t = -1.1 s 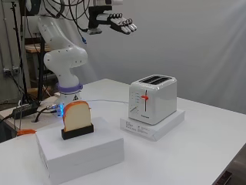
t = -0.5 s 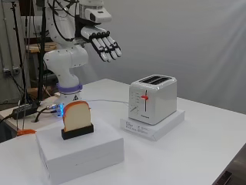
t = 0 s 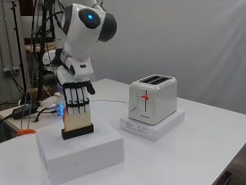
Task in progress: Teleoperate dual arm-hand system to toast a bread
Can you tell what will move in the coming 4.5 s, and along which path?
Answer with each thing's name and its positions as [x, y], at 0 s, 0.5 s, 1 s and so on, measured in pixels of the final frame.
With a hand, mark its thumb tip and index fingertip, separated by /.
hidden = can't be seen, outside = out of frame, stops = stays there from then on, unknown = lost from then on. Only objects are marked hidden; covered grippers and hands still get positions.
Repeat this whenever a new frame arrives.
slice of bread: [77, 118] [76, 118] [104, 103] [131, 87] [158, 72] [158, 84] [158, 86] [158, 82] [159, 86] [160, 88]
red toaster lever: [145, 98] [145, 98] [145, 98] [145, 98] [145, 98] [145, 98] [145, 98] [145, 100] [147, 104] [148, 108]
five-fingered robot hand: [93, 93]/[89, 110] [75, 109]/[76, 112] [101, 94]/[105, 96] [128, 78]/[134, 79] [155, 63]/[163, 63] [164, 64]/[172, 62] [153, 81]/[160, 89] [149, 85]/[155, 98] [155, 65]/[163, 72] [160, 49]/[170, 50]

